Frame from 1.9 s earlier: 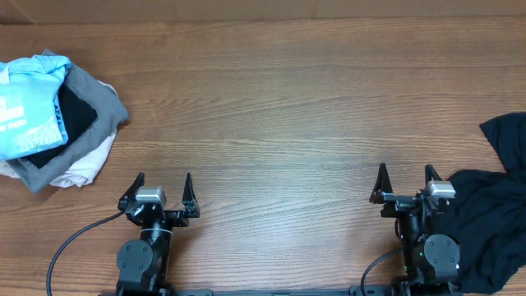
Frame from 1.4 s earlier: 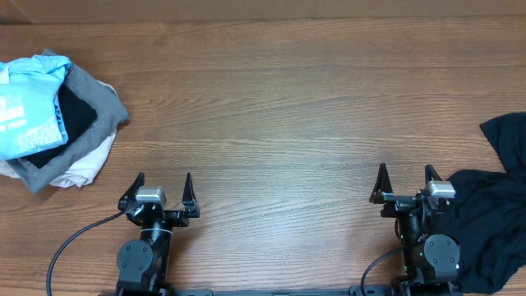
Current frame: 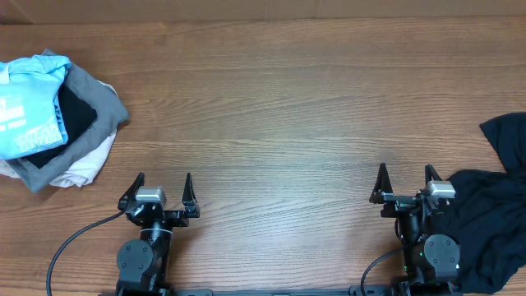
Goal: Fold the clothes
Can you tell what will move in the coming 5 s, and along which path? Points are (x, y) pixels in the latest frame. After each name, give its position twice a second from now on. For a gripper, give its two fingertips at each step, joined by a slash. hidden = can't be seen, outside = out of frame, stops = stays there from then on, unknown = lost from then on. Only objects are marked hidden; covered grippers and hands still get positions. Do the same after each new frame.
black t-shirt: (496, 213) (496, 213) (496, 213) (496, 213) (496, 213) (496, 213) (472, 199) (431, 175) (390, 151) (380, 149) (380, 149)
robot's left gripper: (145, 174)/(188, 174) (145, 174)/(188, 174) (145, 174)/(188, 174) (148, 177)/(192, 178) (145, 150)/(191, 150) (147, 142)/(192, 143) (147, 143)/(193, 143) (150, 142)/(195, 143) (149, 134)/(194, 135) (149, 128)/(195, 128) (212, 115)/(250, 121)
robot's right gripper: (382, 165)/(426, 166) (382, 165)/(426, 167) (382, 165)/(425, 166) (383, 169)/(426, 174) (398, 156)/(442, 168) (422, 172)/(448, 188) (437, 189)/(443, 194) (347, 162)/(347, 162) (286, 108)/(294, 102) (326, 130)/(355, 141) (394, 137)/(424, 160)

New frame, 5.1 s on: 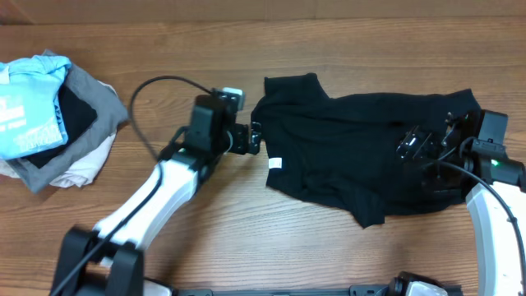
black t-shirt: (380, 149) (380, 149) (321, 109) (285, 94) (271, 88) (271, 88) (271, 88) (271, 88) (263, 98) (258, 104) (258, 104)
robot's left gripper: (225, 120)/(261, 127) (267, 105)/(268, 105) (217, 17)/(218, 17) (174, 87)/(210, 78) (192, 104)/(216, 93) (213, 111)/(233, 100) (209, 102)/(230, 91) (213, 96)/(216, 94) (191, 159)/(191, 159) (181, 173)/(181, 173) (181, 173)/(181, 172)
robot's right gripper: (395, 142)/(426, 165) (394, 148)/(424, 172) (395, 149)/(426, 173) (395, 149)/(426, 173) (394, 150)/(427, 173) (394, 152)/(426, 175) (394, 153)/(426, 176) (394, 153)/(426, 175) (388, 165)/(419, 187) (365, 154)/(389, 171) (364, 149)/(380, 160)

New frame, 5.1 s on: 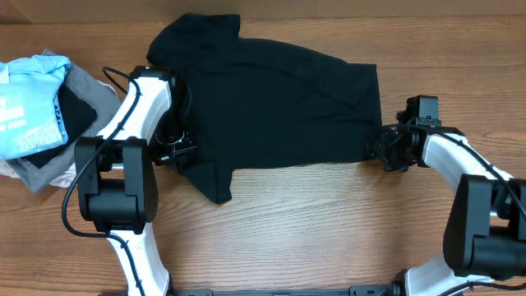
black t-shirt: (258, 104) (265, 97) (287, 97) (303, 109) (279, 101) (293, 45) (289, 35) (314, 105) (319, 117) (320, 120) (321, 122)
robot's left gripper: (181, 173)/(181, 173) (183, 166)/(183, 165) (138, 79)/(138, 79) (98, 45)/(98, 44) (146, 12)/(146, 12) outside (169, 34)/(169, 34) (210, 154)/(210, 154) (209, 200)/(209, 200) (216, 181)/(217, 181) (221, 139)/(223, 138)
robot's right gripper: (367, 148)/(377, 155) (399, 153)/(399, 153) (467, 88)/(467, 88) (516, 73)/(516, 73) (470, 46)/(470, 46) outside (479, 68)/(479, 68) (450, 164)/(450, 164) (467, 194)/(467, 194) (464, 183)/(464, 183) (462, 162)/(462, 162)

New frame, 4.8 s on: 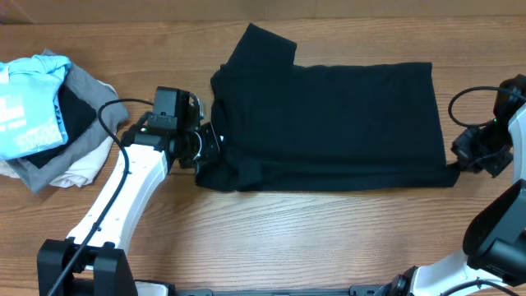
robot's left gripper: (221, 147)/(223, 146) (225, 143)/(227, 142) (243, 142)/(263, 136) (255, 142)/(274, 138) (253, 124)/(253, 124) (238, 109)/(238, 109) (226, 118)/(227, 118) (222, 122)/(222, 122) (211, 120)/(228, 106) (210, 144)/(226, 135) (196, 165)/(216, 156)
robot's right gripper: (462, 168)/(462, 169) (455, 155)/(455, 155) (454, 154)/(454, 154) (454, 155)/(454, 155) (454, 154)/(454, 154) (456, 148)/(456, 148) (451, 143)/(453, 144) (437, 144)/(453, 155) (445, 156)/(462, 171) (427, 167)/(444, 182) (421, 167)/(437, 182)

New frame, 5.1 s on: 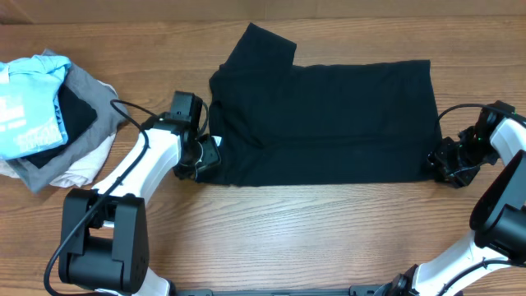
black t-shirt: (319, 118) (318, 119) (316, 139) (313, 158) (314, 163) (314, 163) (314, 163) (314, 163) (314, 163) (314, 163) (302, 156)
robot's left gripper: (195, 170)/(216, 160) (204, 175)/(208, 173) (200, 187)/(200, 187) (192, 223)/(192, 222) (180, 209)/(199, 200) (181, 96)/(213, 89) (217, 90)/(242, 84) (215, 88)/(244, 85) (225, 86)/(245, 85) (236, 90)/(236, 90) (218, 76)/(218, 76)
robot's right gripper: (421, 166)/(436, 181) (425, 174)/(425, 175) (433, 189)/(433, 189) (439, 208)/(439, 208) (436, 195)/(447, 205) (450, 158)/(469, 177) (447, 156)/(465, 175) (446, 157)/(465, 176) (446, 157)/(465, 176) (448, 153)/(466, 171) (421, 113)/(441, 125)

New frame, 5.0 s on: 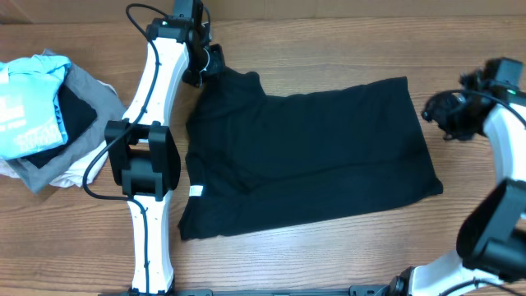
black t-shirt: (302, 156) (302, 156) (303, 157) (305, 159) (306, 167) (306, 182) (310, 190) stops
robot's left gripper: (218, 76)/(218, 76) (221, 84)/(221, 84) (220, 85)/(221, 85) (224, 89)/(224, 89) (219, 105)/(220, 105) (222, 127)/(222, 127) (220, 181)/(221, 181) (221, 207)/(228, 205) (215, 199)/(228, 196) (212, 201)/(227, 197) (210, 199)/(227, 194)
robot's right gripper: (421, 113)/(441, 125) (397, 72)/(418, 82) (400, 82)/(404, 84) (405, 89)/(406, 89) (429, 118)/(429, 118) (438, 166)/(438, 166) (451, 178)/(451, 178) (446, 179)/(457, 186) (439, 177)/(461, 188) (435, 177)/(466, 192) (417, 174)/(444, 186)

